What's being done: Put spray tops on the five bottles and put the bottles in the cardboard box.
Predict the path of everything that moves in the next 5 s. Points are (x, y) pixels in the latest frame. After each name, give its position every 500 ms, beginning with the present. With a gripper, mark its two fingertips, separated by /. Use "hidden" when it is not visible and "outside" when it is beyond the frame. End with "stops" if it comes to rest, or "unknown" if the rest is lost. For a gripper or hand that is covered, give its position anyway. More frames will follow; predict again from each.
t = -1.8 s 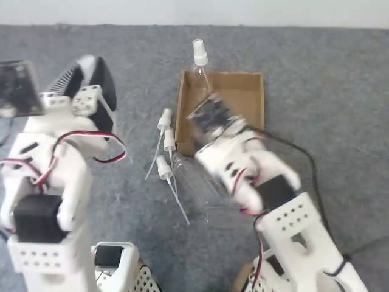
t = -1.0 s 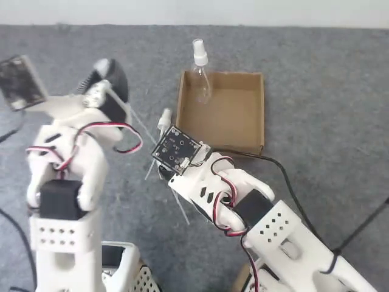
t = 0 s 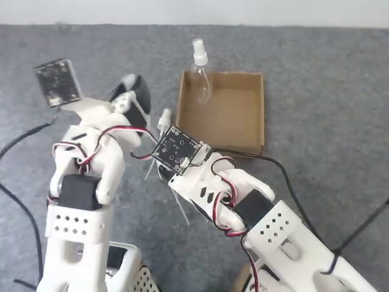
white spray top: (134, 94) (142, 111) (152, 116) (162, 120) (170, 119) (168, 93) (170, 76) (208, 64) (244, 51) (245, 57) (246, 59)
clear plastic bottle: (172, 164) (173, 161) (175, 159) (177, 157) (179, 151) (176, 128) (176, 112) (206, 96) (235, 78) (239, 80) (239, 82)
left gripper: (123, 83)/(139, 75) (129, 100)/(146, 94) (132, 103)/(153, 99) (135, 106)/(159, 104) (139, 111)/(166, 112) (149, 129)/(177, 133) (156, 142)/(185, 149) (147, 138)/(176, 143) (137, 134)/(165, 137) (127, 129)/(154, 131) (127, 129)/(154, 131)
right gripper: (159, 167)/(179, 150) (156, 169)/(177, 149) (157, 163)/(179, 143) (158, 157)/(181, 136) (158, 146)/(182, 127) (156, 121)/(182, 106) (158, 103)/(185, 92) (191, 86)/(217, 79) (223, 66)/(248, 63) (229, 66)/(252, 64) (230, 68)/(253, 66)

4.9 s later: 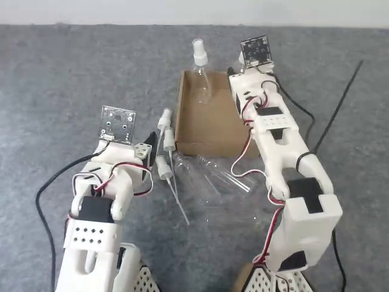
white spray top: (246, 59) hidden hidden hidden hidden hidden hidden (253, 61) stops
clear plastic bottle: (239, 82) hidden hidden hidden hidden hidden (249, 86) stops
right gripper: (230, 68)/(253, 66) (231, 68)/(255, 66) (233, 68)/(258, 66) (235, 67)/(260, 65) (236, 61)/(262, 59) (237, 55)/(263, 54) (241, 48)/(269, 46) (221, 136)/(244, 126) (211, 183)/(230, 167) (214, 189)/(232, 171) (223, 187)/(236, 170)

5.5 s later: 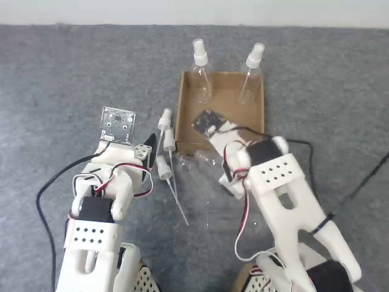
white spray top: (162, 129) (162, 129) (162, 129) (159, 130) (148, 134) (137, 139) (135, 153) (133, 166) (131, 174) (132, 175) (132, 170)
clear plastic bottle: (224, 169) (293, 141) (326, 169) (325, 167) (325, 167) (326, 168) (328, 169) (330, 170) (331, 170) hidden hidden
left gripper: (127, 130)/(154, 133) (126, 131)/(154, 134) (122, 113)/(146, 114) (148, 106)/(167, 108) (144, 119)/(157, 121) (136, 128)/(149, 132) (134, 141)/(147, 145) (132, 154)/(146, 158) (131, 162)/(145, 166) (132, 163)/(146, 167) (131, 158)/(146, 162)
right gripper: (222, 184)/(235, 165) (292, 161)/(306, 140) (320, 181)/(338, 169) (318, 181)/(337, 169) (318, 181)/(337, 169) (318, 182)/(338, 169) (319, 182)/(339, 169) (321, 181)/(340, 170) (320, 179)/(338, 169) (315, 174)/(333, 165) (310, 159)/(329, 151)

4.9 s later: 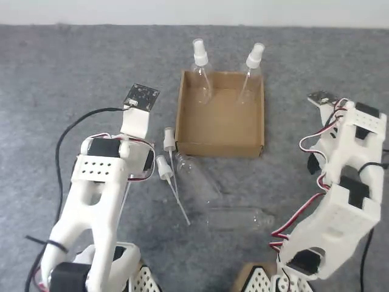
white spray top: (132, 176) (117, 136) (83, 85) (111, 84) (131, 107) (143, 114) (154, 122) (164, 127) (169, 122) (174, 117) (176, 120)
clear plastic bottle: hidden hidden (181, 163) (173, 169) (179, 162) (180, 161) (182, 160) (184, 158) (184, 154) (184, 149) (184, 150)
left gripper: (132, 164)/(146, 169) (112, 126)/(128, 125) (67, 76)/(88, 65) (96, 77)/(115, 65) (119, 97)/(137, 90) (131, 103)/(149, 98) (143, 109)/(162, 106) (151, 111)/(170, 110) (146, 99)/(166, 100) (140, 88)/(161, 89) (138, 103)/(159, 105)
right gripper: (311, 170)/(329, 163) (270, 146)/(289, 135) (171, 172)/(190, 153) (162, 178)/(181, 160) (163, 162)/(184, 147) (164, 160)/(183, 141) (165, 159)/(181, 135) (166, 156)/(181, 129) (165, 148)/(184, 126) (163, 141)/(187, 123) (163, 141)/(187, 123)

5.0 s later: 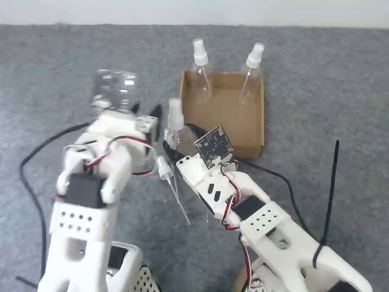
white spray top: (176, 120) (198, 74) (172, 86) (193, 87) (202, 75) (204, 75) (202, 77) (202, 77) (202, 78) stops
clear plastic bottle: (184, 150) (201, 108) (178, 120) (187, 120) (201, 101) (202, 101) (201, 102) (201, 103) (201, 103) (202, 103) (204, 103)
left gripper: (138, 103)/(159, 105) (152, 143)/(176, 148) (161, 150)/(186, 158) (157, 143)/(182, 148) (120, 127)/(145, 128) stops
right gripper: (163, 141)/(187, 123) (181, 99)/(210, 87) (160, 115)/(187, 102) (171, 106)/(199, 102) (189, 97)/(212, 90) (190, 97)/(213, 90) (189, 98)/(212, 91) (189, 99)/(212, 91) (189, 98)/(213, 91) (188, 95)/(214, 90) (188, 92)/(216, 87)

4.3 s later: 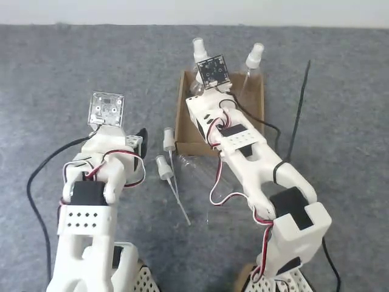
white spray top: (202, 78) (204, 79) (206, 80) (207, 81) hidden (211, 81) stops
clear plastic bottle: (201, 103) (203, 103) (205, 103) (207, 103) hidden (209, 103) stops
right gripper: (188, 96)/(213, 91) (188, 93)/(215, 88) (189, 90)/(217, 86) (188, 85)/(218, 81) (190, 78)/(223, 72) (196, 73)/(230, 65) (208, 115)/(235, 102) (225, 189)/(237, 169) (231, 222)/(238, 199) (231, 227)/(236, 205) (232, 225)/(236, 202)

